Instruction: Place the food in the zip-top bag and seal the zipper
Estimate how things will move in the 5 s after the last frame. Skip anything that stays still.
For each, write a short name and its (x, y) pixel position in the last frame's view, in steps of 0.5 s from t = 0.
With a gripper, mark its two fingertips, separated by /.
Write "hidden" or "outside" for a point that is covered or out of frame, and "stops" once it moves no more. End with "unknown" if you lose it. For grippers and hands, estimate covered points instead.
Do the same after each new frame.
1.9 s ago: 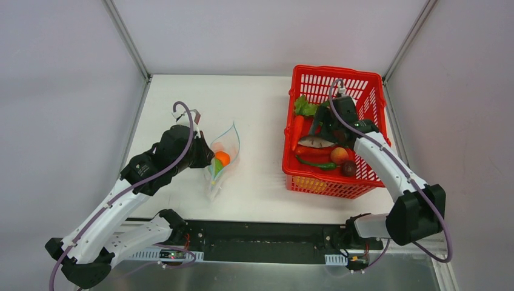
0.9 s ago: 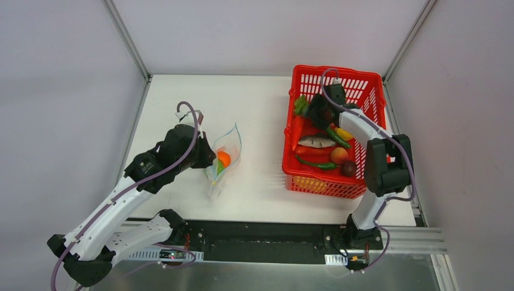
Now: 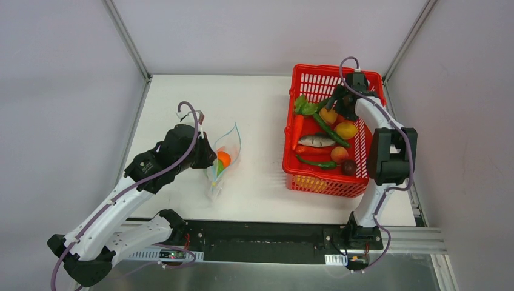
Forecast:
yellow fruit with green leaf: (328, 116) (328, 115) (326, 118) (322, 134) (316, 142) (312, 150) (311, 152) (311, 151) (313, 133) (293, 123) (252, 142)
robot's left gripper: (216, 155)/(216, 155) (218, 156)/(218, 156) (217, 156)/(217, 156) (218, 156)/(218, 156) (220, 156)/(220, 156) (222, 156)/(222, 156) (223, 156)/(223, 156) (223, 156)/(223, 156) (223, 156)/(223, 156) (222, 157)/(222, 157) (227, 158)/(227, 158)
robot's right gripper: (330, 109)/(346, 117) (319, 112)/(334, 120) (321, 117)/(331, 123) (317, 135)/(327, 141) (310, 144)/(323, 149) (307, 144)/(324, 149) (305, 147)/(323, 152) (307, 150)/(321, 153) (311, 134)/(324, 137) (298, 116)/(306, 119) (247, 148)/(255, 147)

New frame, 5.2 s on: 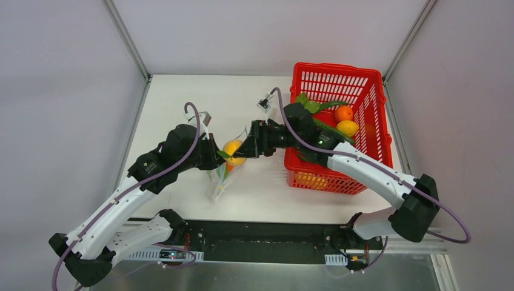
yellow fruit with green leaf: (234, 153) (237, 143) (232, 160) (232, 166) (234, 166) (239, 159) (247, 157) (228, 159) (230, 170) stops
robot's left gripper: (227, 158)/(227, 158) (223, 158)/(223, 158) (223, 157)/(223, 157) (223, 156)/(223, 156) (222, 156)/(222, 156) (211, 148)/(211, 148) (217, 154)/(217, 154) (210, 151)/(210, 151) (212, 154)/(212, 154) stops
robot's right gripper: (235, 155)/(243, 153) (236, 148)/(248, 143) (231, 156)/(246, 147) (245, 136)/(259, 132) (250, 146)/(252, 145) (244, 132)/(244, 132) (236, 132)/(236, 132) (237, 137)/(237, 137) (242, 136)/(243, 136) (248, 130)/(261, 128) (320, 109)/(341, 115)

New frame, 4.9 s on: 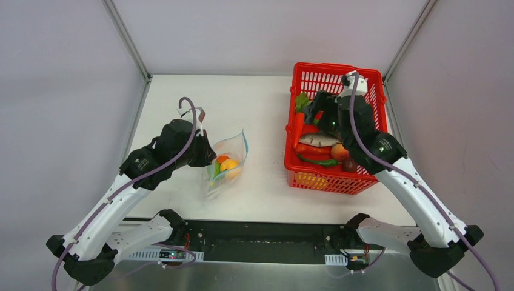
peach: (340, 152) (340, 152) (340, 152) (339, 152) (336, 149) (330, 136) (312, 124) (273, 140) (239, 151) (233, 160) (213, 185)
robot's right gripper: (306, 108)/(327, 112) (328, 133)/(350, 142) (336, 138)/(353, 146) (334, 147)/(350, 155) (330, 148)/(343, 153) (326, 132)/(338, 138) (310, 122)/(318, 126) (270, 141)/(278, 140) (234, 153)/(245, 148) (230, 161)/(243, 154) (233, 158)/(247, 149)

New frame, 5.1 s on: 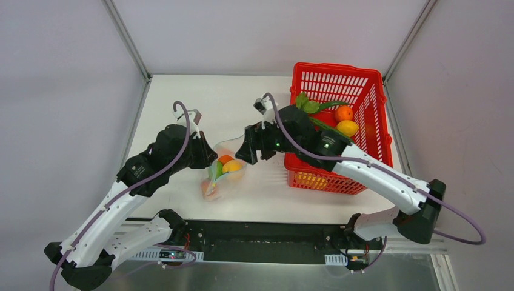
dark purple fruit: hidden hidden hidden (350, 166) (350, 166) (352, 166) (353, 167) (353, 166) (345, 158) (338, 145) (330, 132)
robot's right gripper: (237, 154)/(251, 147) (247, 149)/(262, 144) (242, 154)/(252, 150) (288, 119)/(308, 120) (331, 140)/(351, 147) (341, 153)/(361, 163) (344, 154)/(361, 163) (346, 159)/(360, 166) (341, 161)/(352, 166) (335, 141)/(345, 147) (330, 130)/(339, 135)

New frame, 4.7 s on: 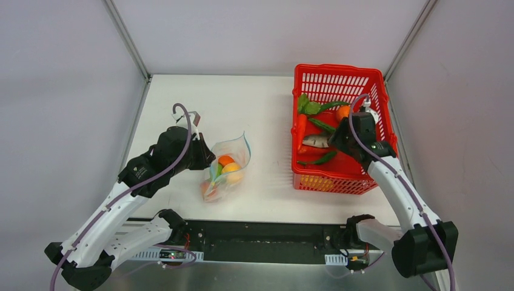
dark purple fruit: (335, 140) (325, 124) (280, 135) (240, 150) (226, 167) (213, 184) (212, 185) (214, 186) stops
robot's right gripper: (330, 138)/(340, 144) (321, 124)/(329, 128) (281, 137)/(285, 136) (238, 154)/(246, 151) (231, 163)/(243, 156) (239, 159)/(253, 151) (265, 137)/(285, 134) (313, 122)/(339, 129) (328, 128)/(351, 139) (323, 148)/(344, 156) (310, 154)/(327, 160)

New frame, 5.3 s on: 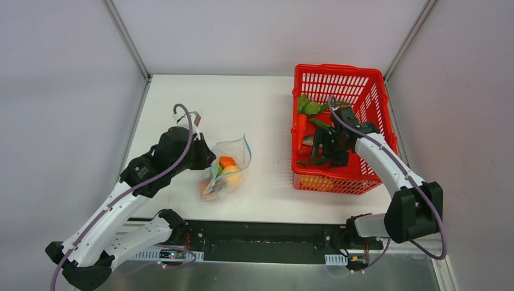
robot's right gripper: (310, 161)/(328, 166) (307, 168)/(326, 172) (310, 173)/(330, 176) (314, 161)/(323, 163) (307, 150)/(324, 154) (305, 156)/(322, 153) (306, 161)/(319, 157) (306, 160)/(313, 157) (301, 164)/(312, 161) (306, 153)/(316, 151) (315, 139)/(325, 139)

